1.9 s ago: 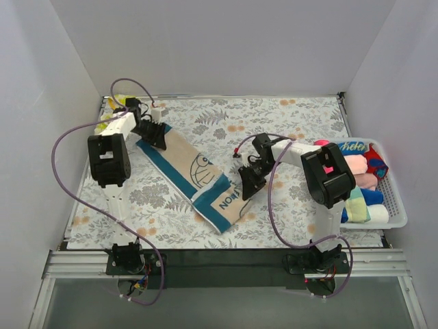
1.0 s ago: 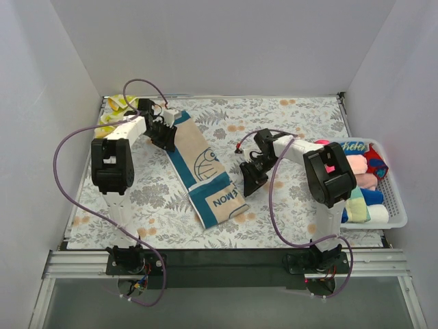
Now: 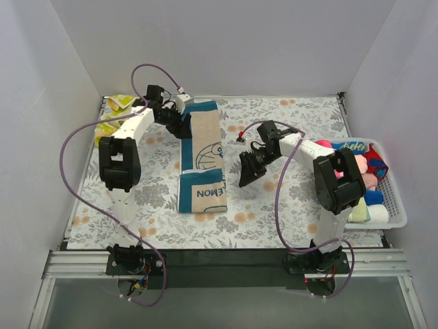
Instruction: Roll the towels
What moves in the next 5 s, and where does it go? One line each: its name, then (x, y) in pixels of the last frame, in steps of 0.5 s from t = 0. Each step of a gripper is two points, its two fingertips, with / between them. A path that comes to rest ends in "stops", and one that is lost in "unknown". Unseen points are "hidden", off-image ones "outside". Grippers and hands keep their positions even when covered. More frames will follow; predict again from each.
beige and teal printed towel: (202, 158) (202, 158) (202, 158) (202, 158) (202, 158) (205, 164) (207, 169) (206, 162) (206, 160) stops
robot's left gripper: (190, 135)/(197, 134) (200, 156)/(203, 157) (185, 186)/(192, 197) (192, 206)/(196, 219) (197, 214)/(199, 220) (200, 223)/(200, 223) (204, 224)/(204, 224) (204, 200)/(204, 200) (203, 191)/(203, 191) (204, 188)/(204, 188) (196, 183)/(199, 185)
robot's right gripper: (239, 185)/(241, 185) (231, 180)/(233, 179) (204, 175)/(206, 175) (207, 184)/(209, 184) (208, 185)/(209, 185) (211, 193)/(213, 192) (215, 184)/(217, 183) (215, 177)/(218, 175) (219, 171)/(225, 167) (220, 178)/(224, 175) (224, 187)/(224, 187)

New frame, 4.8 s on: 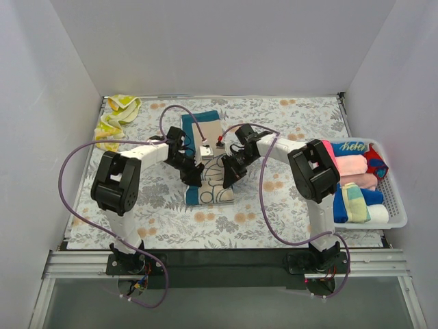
beige and teal printed towel: (207, 158) (207, 158) (207, 158) (207, 158) (207, 164) (209, 168) (210, 170) stops
robot's left gripper: (202, 186)/(204, 187) (183, 177)/(194, 185) (197, 197)/(205, 212) (205, 199)/(210, 210) (209, 209)/(210, 212) (208, 216)/(209, 217) (210, 212)/(211, 211) (210, 210)/(211, 209) (202, 200)/(206, 198) (182, 188)/(188, 194) (194, 203)/(198, 217)
robot's right gripper: (224, 187)/(224, 187) (224, 187)/(224, 187) (224, 188)/(224, 188) (223, 188)/(224, 188) (229, 184)/(236, 181) (247, 168)/(257, 156) (229, 201)/(231, 184) (218, 213)/(218, 206) (218, 208)/(218, 208) stops

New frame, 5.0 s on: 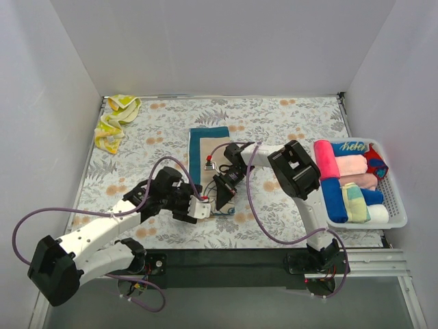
beige and teal printed towel: (210, 172) (210, 172) (210, 172) (208, 175) (206, 178) (205, 179) (203, 179) (203, 179) (198, 180) (197, 183) (197, 185)
robot's left gripper: (195, 203)/(199, 217) (198, 208)/(202, 221) (200, 211)/(202, 217) (202, 217)/(203, 221) (206, 221)/(207, 223) (203, 218)/(204, 218) (201, 216)/(202, 216) (200, 214)/(201, 214) (189, 190)/(192, 190) (174, 181)/(180, 186) (166, 202)/(173, 216)
robot's right gripper: (216, 209)/(216, 209) (216, 210)/(216, 210) (216, 210)/(216, 210) (219, 210)/(219, 210) (228, 195)/(232, 190) (234, 188)/(237, 181) (222, 221)/(220, 206) (215, 214)/(214, 208) (205, 214)/(205, 214) (201, 216)/(201, 216) (201, 216)/(201, 216)

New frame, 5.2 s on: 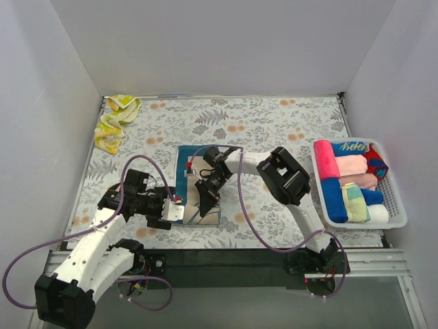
robot's left gripper: (170, 209)/(175, 225) (182, 211)/(186, 227) (188, 221)/(189, 226) (190, 224)/(190, 225) (190, 227)/(190, 227) (191, 221)/(192, 221) (191, 212)/(191, 212) (190, 211)/(192, 210) (183, 190)/(186, 189) (181, 176)/(184, 176) (198, 175)/(201, 175)
robot's right gripper: (201, 217)/(201, 216) (202, 217)/(202, 217) (203, 216)/(203, 216) (211, 201)/(213, 200) (215, 196)/(217, 195) (225, 188)/(228, 184) (218, 199)/(220, 187) (210, 210)/(209, 204) (204, 210)/(204, 209) (202, 214)/(202, 214) (209, 214)/(209, 214)

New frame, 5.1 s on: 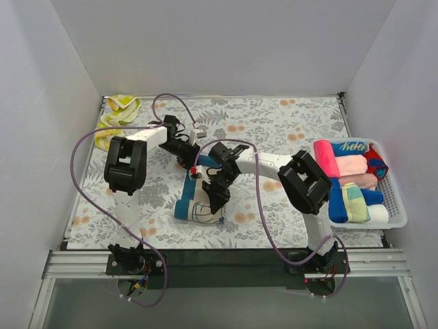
robot's left gripper: (201, 173)/(203, 172) (198, 170)/(204, 168) (181, 157)/(189, 161) (183, 191)/(187, 205) (194, 211)/(196, 226) (200, 214)/(200, 215) (203, 213)/(203, 214) (204, 203)/(205, 202) (202, 201)/(205, 200) (182, 182)/(188, 188) (186, 200)/(191, 219)
robot's right gripper: (213, 212)/(213, 212) (219, 209)/(219, 209) (218, 209)/(218, 209) (218, 209)/(218, 209) (217, 210)/(217, 210) (220, 205)/(222, 202) (237, 189)/(241, 179) (225, 201)/(226, 186) (220, 203)/(220, 202) (219, 207)/(219, 206) (217, 207)/(217, 207)

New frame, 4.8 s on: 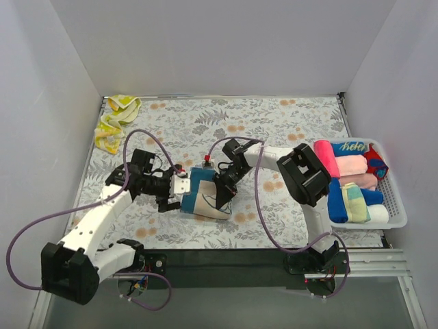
beige and teal printed towel: (208, 195) (209, 195) (210, 196) (212, 200) (211, 201) (210, 200) (206, 202) (202, 206) (203, 207) (208, 209) (213, 210)
robot's left gripper: (180, 194)/(187, 209) (195, 203)/(199, 223) (199, 209)/(200, 216) (205, 215)/(205, 217) (205, 209)/(206, 209) (205, 205)/(206, 205) (196, 181)/(203, 183) (185, 189)/(191, 205) (190, 205)/(194, 222) (199, 209)/(200, 214) (203, 213)/(205, 215)
robot's right gripper: (217, 208)/(217, 208) (217, 208)/(217, 208) (217, 208)/(218, 208) (231, 189)/(235, 184) (238, 190)/(242, 179) (225, 209)/(226, 196) (220, 206)/(220, 205) (216, 209)/(216, 209) (215, 209)/(215, 209) (229, 199)/(232, 196) (235, 193)/(239, 178)

